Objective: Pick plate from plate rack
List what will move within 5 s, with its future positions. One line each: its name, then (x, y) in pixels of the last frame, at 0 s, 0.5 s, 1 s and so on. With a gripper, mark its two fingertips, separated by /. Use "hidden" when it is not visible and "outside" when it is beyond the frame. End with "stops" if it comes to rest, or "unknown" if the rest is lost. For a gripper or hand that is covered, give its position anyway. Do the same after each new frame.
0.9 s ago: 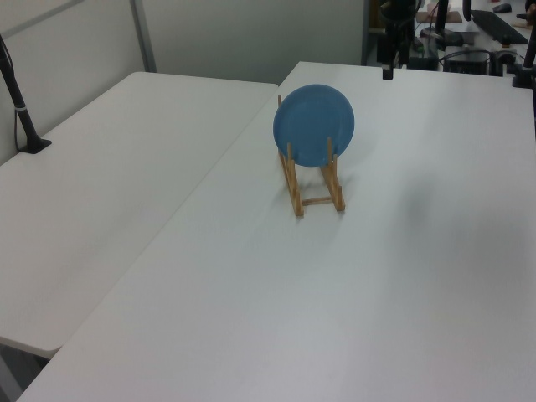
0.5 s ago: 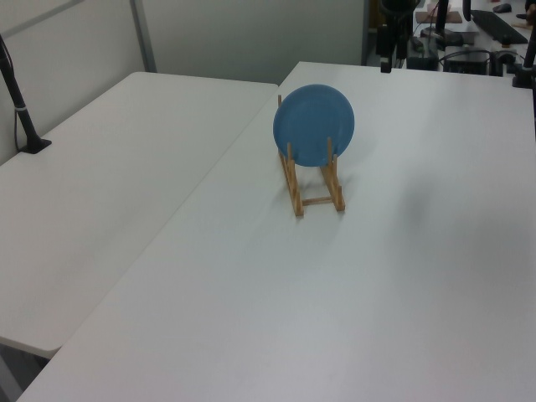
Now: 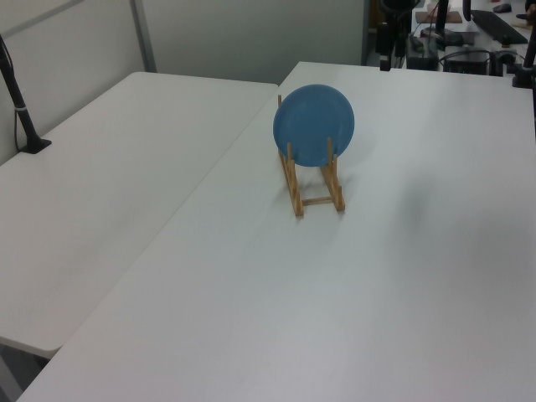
blue plate: (313, 126) (313, 126) (313, 126) (313, 126) (307, 121) (302, 107) (298, 74) (349, 70) (393, 97) (407, 138) (405, 152)
wooden plate rack: (308, 158) (308, 158) (308, 158) (308, 158) (295, 157) stops
gripper: (399, 57)/(386, 70) (360, 54)/(352, 75) (319, 73)/(315, 95) (314, 84)/(312, 98) (312, 83)/(312, 86) (308, 68)/(308, 71) (312, 36)/(311, 38) (360, 28)/(358, 29) (408, 77)/(407, 77) (415, 119)/(414, 120) (413, 126)/(409, 130)

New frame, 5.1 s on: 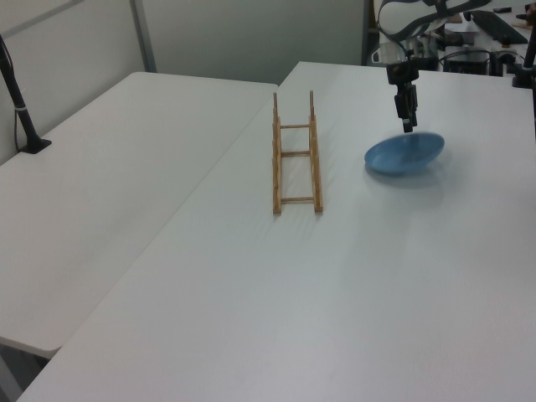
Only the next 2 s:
blue plate: (405, 153) (416, 155) (410, 158) stops
gripper: (414, 126)/(410, 132) (410, 116)/(405, 124) (407, 71)/(398, 84) (413, 56)/(404, 73) (416, 55)/(407, 73)

